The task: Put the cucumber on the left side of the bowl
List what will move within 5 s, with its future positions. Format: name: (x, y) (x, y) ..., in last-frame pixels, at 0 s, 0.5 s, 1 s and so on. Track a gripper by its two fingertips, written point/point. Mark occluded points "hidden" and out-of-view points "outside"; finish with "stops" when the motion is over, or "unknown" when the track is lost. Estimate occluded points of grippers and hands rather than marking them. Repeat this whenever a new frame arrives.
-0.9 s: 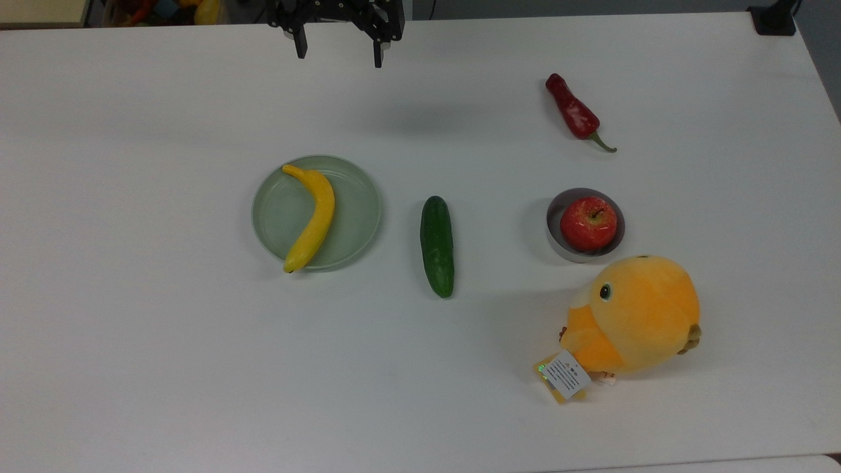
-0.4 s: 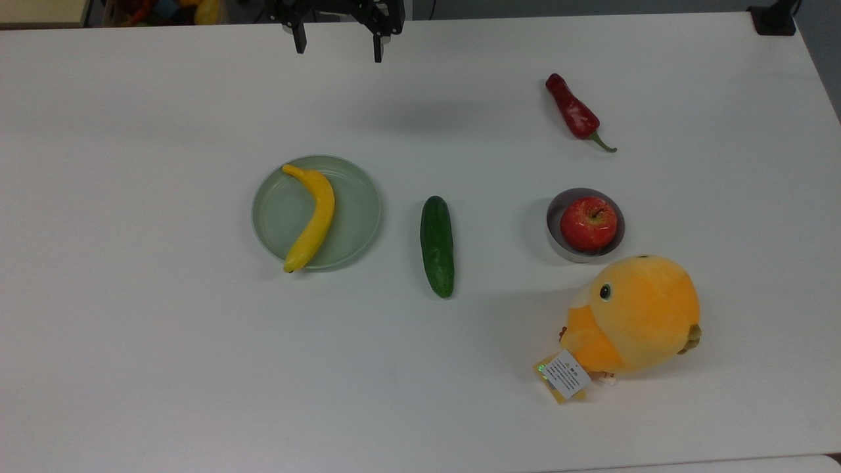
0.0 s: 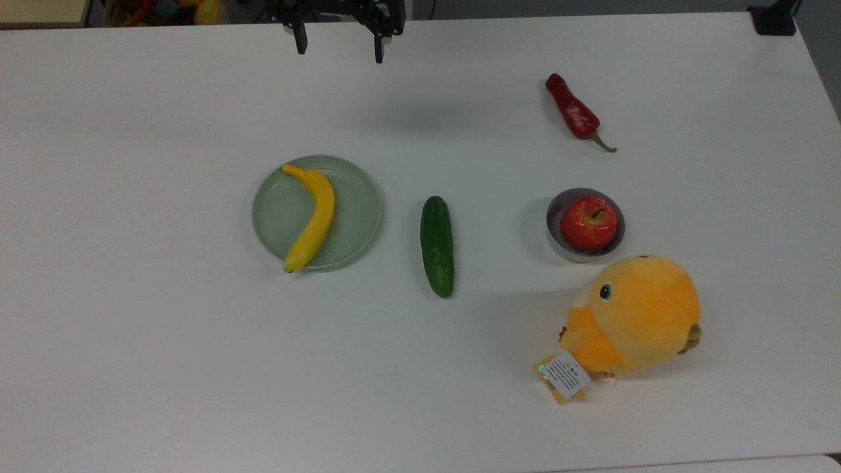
green cucumber: (438, 247) (438, 247) (438, 247) (438, 247) (438, 247) (440, 244) (458, 216) (581, 170) (657, 177) (652, 194) (647, 217)
gripper: (306, 53)/(378, 62) (338, 97)/(407, 102) (369, 163)/(433, 164) (391, 214)/(451, 213) (413, 234)/(460, 231) (422, 239)/(451, 238) (444, 207)/(476, 205) (565, 158)/(596, 153) (639, 172)/(671, 168) (636, 195)/(667, 192) (626, 200)/(667, 194)

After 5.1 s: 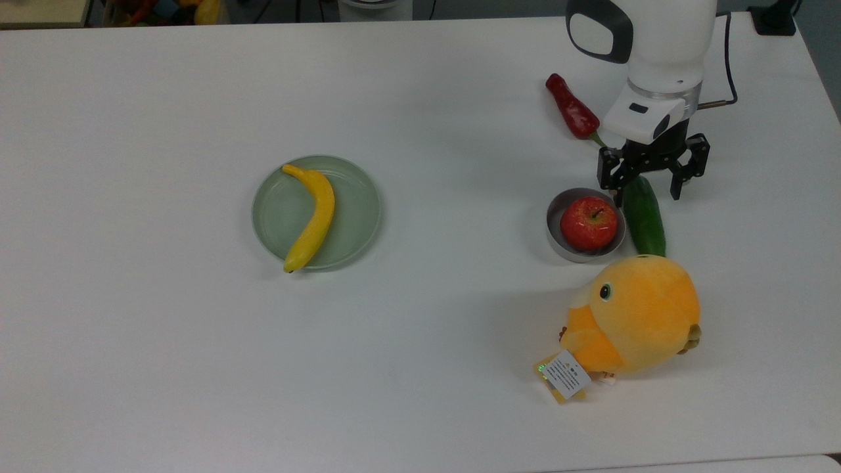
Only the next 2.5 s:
gripper: (621, 199)/(671, 193) (622, 197)/(681, 189) (583, 138)/(645, 132) (470, 77)/(534, 78) (357, 56)/(427, 67) (328, 56)/(398, 69)

